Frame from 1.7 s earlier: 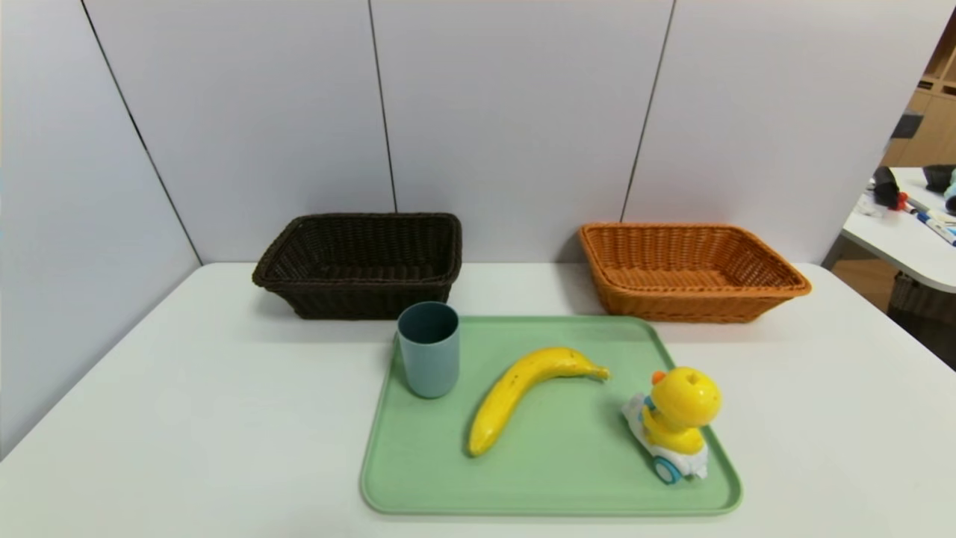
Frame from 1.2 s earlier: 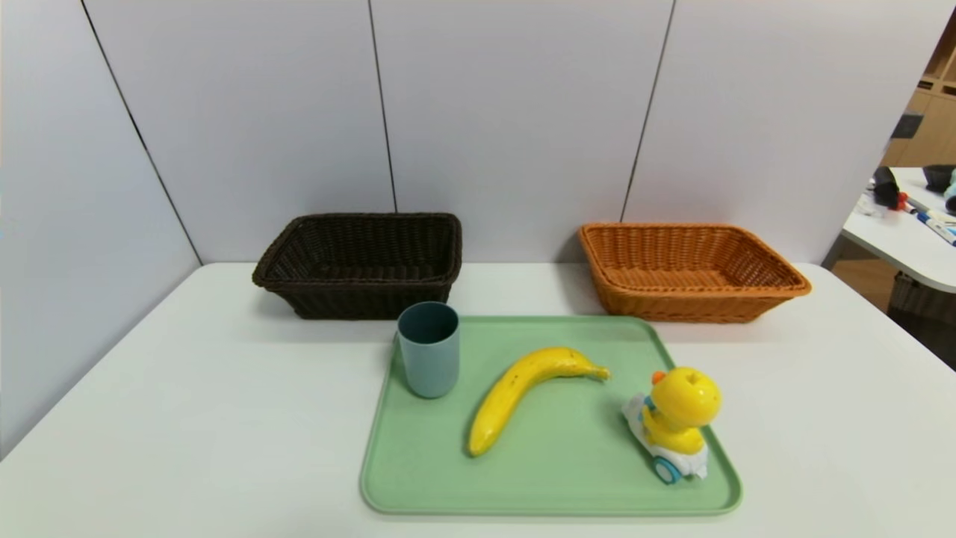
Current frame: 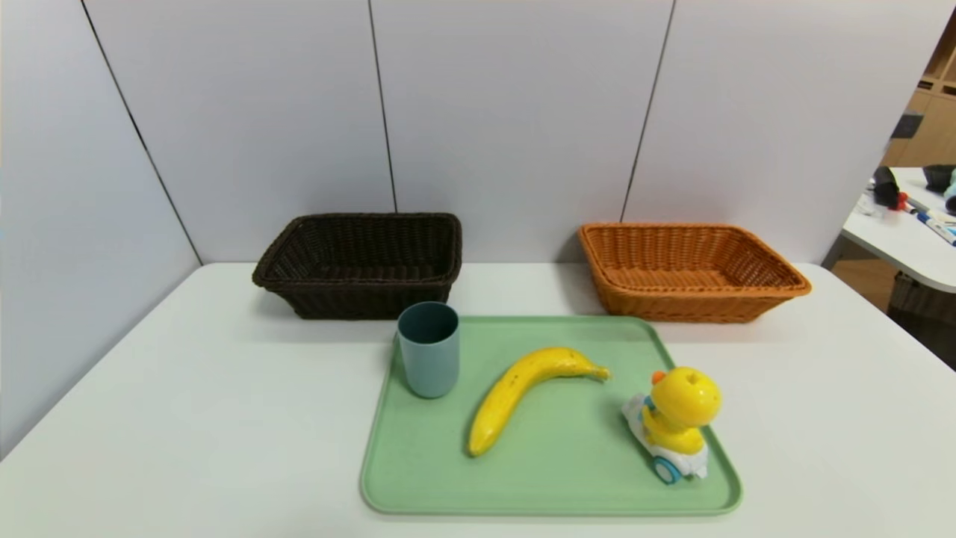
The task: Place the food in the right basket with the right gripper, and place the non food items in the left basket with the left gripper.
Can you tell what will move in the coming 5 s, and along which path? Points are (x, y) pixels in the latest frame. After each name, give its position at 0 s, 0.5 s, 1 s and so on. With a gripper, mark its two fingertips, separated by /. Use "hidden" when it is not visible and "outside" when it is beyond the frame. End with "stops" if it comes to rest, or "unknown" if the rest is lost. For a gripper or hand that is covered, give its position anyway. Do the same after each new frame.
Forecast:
robot's left gripper: outside outside outside outside outside outside outside outside outside outside/(1, 460) outside
robot's right gripper: outside outside outside outside outside outside outside (953, 465)/outside (828, 495)/(879, 427) (729, 457)/(786, 403) (681, 453)/(739, 400)

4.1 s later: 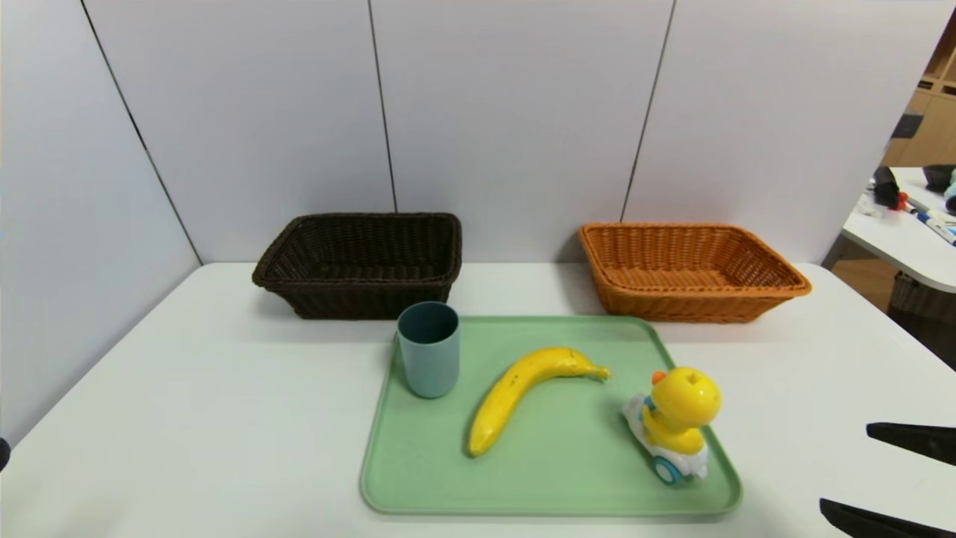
robot's right gripper: (811, 485)/(864, 420) (720, 454)/(777, 401) (677, 450)/(736, 398) (659, 436)/(721, 389) (652, 441)/(714, 398) (654, 438)/(718, 397) (646, 420)/(709, 383) stops

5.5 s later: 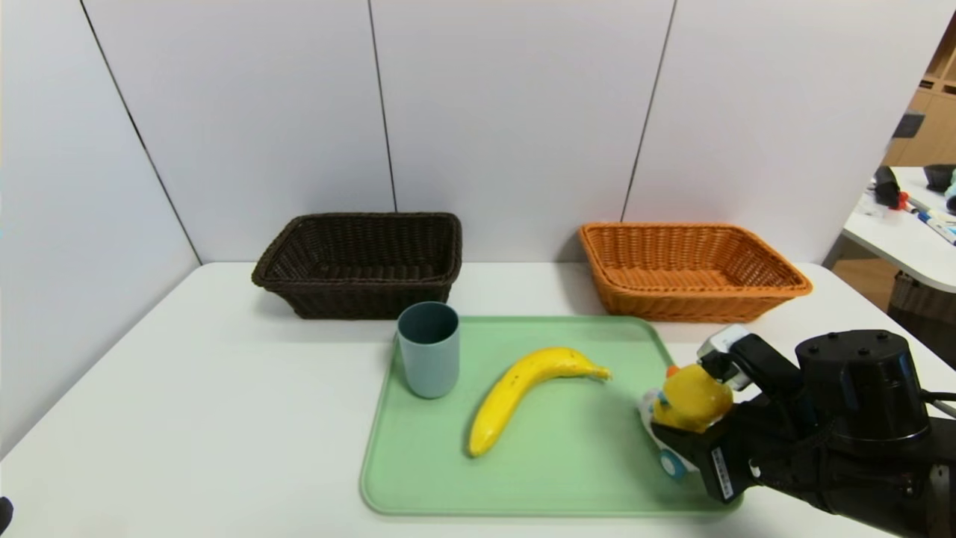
yellow toy duck on wheels: (686, 417) (677, 395) (668, 371) (655, 327) (600, 256) (545, 186) (489, 152) (445, 171) (421, 193) (403, 229) (385, 264)
robot's left gripper: outside/(0, 501) outside/(4, 503) outside/(13, 510) outside/(19, 517) outside/(18, 531) outside outside outside outside stops
robot's right gripper: (663, 419)/(693, 401) (662, 411)/(688, 396) (658, 390)/(684, 376) (639, 334)/(667, 321) (601, 241)/(631, 230) (532, 171)/(563, 164) (471, 162)/(501, 156) (431, 184)/(459, 178) (416, 193)/(442, 187) (396, 214)/(438, 202) (387, 197)/(446, 183)

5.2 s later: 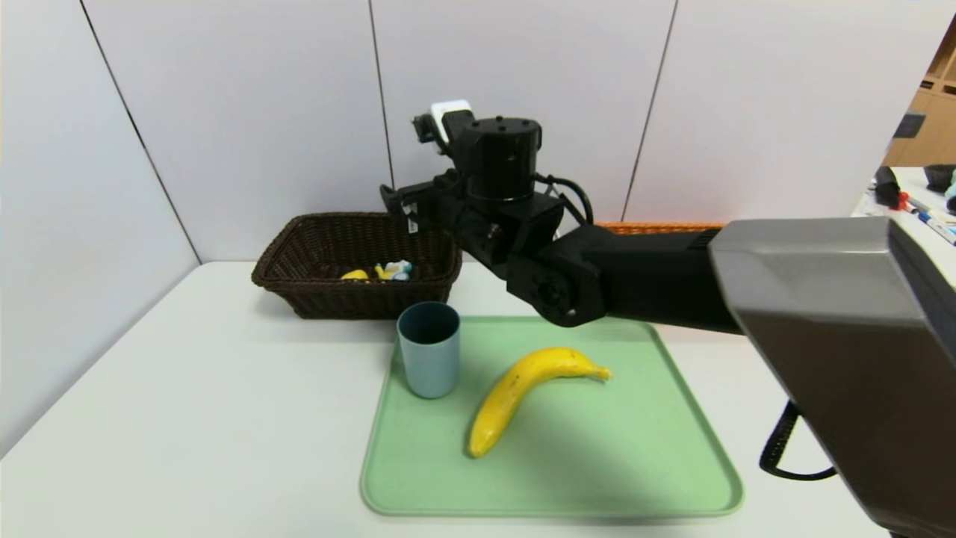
robot's right gripper: (393, 174)/(458, 162) (488, 134)/(565, 124) (570, 187)/(652, 195) (562, 227)/(641, 256) (532, 263)/(601, 312) (507, 308)/(571, 359) (508, 338)/(573, 385) (507, 349)/(573, 394) (511, 356)/(580, 397) (510, 361)/(579, 401) (519, 370)/(566, 396)

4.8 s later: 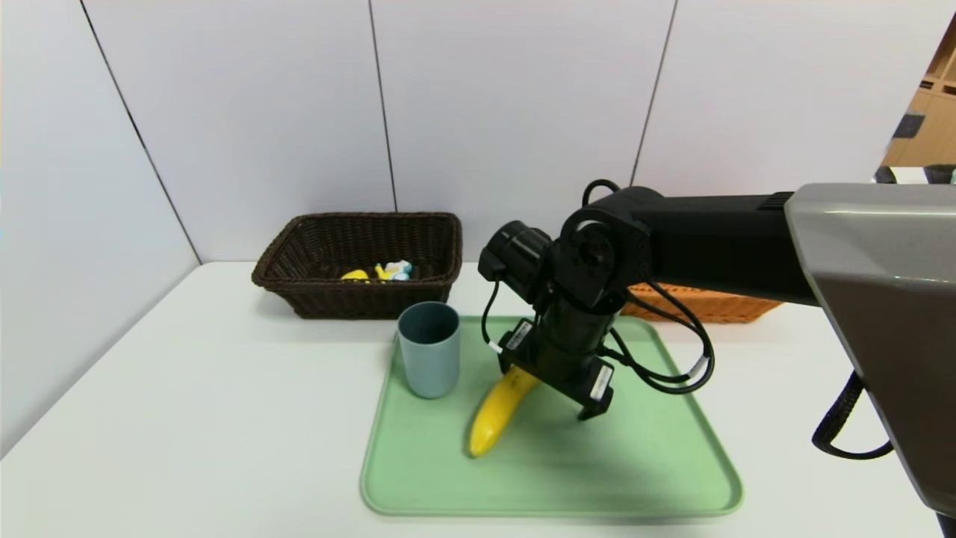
yellow banana: (521, 387) (544, 402) (556, 396) (567, 388) (581, 370) (616, 284) (649, 209) (668, 211) (670, 262) (674, 280) (675, 281)
robot's right gripper: (510, 364)/(577, 401) (531, 376)/(554, 388) (540, 389)/(557, 396) (546, 375)/(566, 380) (555, 333)/(578, 338) (589, 260)/(609, 267) (650, 177)/(663, 189) (676, 190)/(685, 202) (681, 207)/(695, 227) (678, 213)/(711, 253) (681, 207)/(740, 240)

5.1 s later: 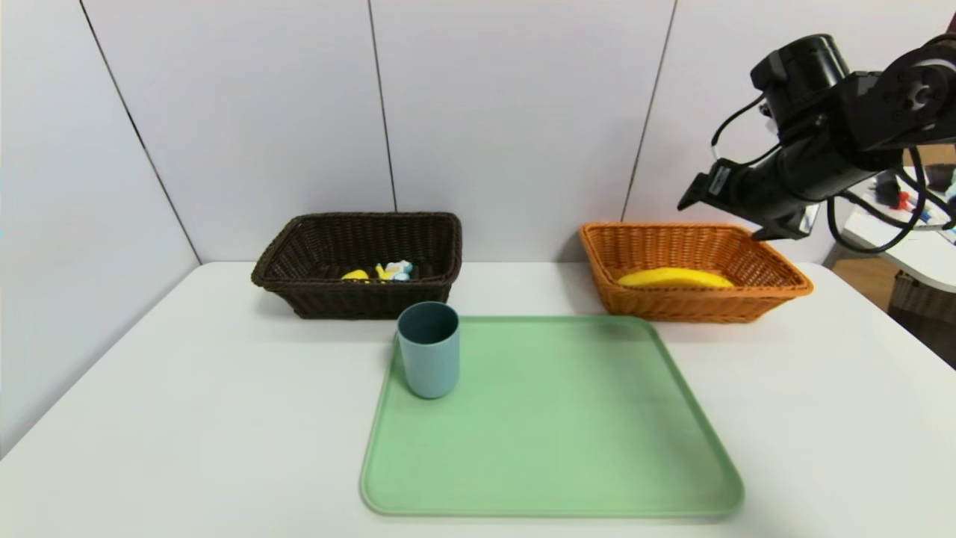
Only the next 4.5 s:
robot's left gripper: outside outside outside/(56, 491) outside/(69, 461) outside/(100, 476) (76, 403)/(160, 454) (218, 366)/(291, 413) (305, 352)/(381, 382) (344, 354)/(417, 381) (378, 355)/(448, 381)
robot's right gripper: (694, 202)/(762, 228) (733, 164)/(826, 171) (794, 169)/(907, 176) outside outside outside outside outside outside outside

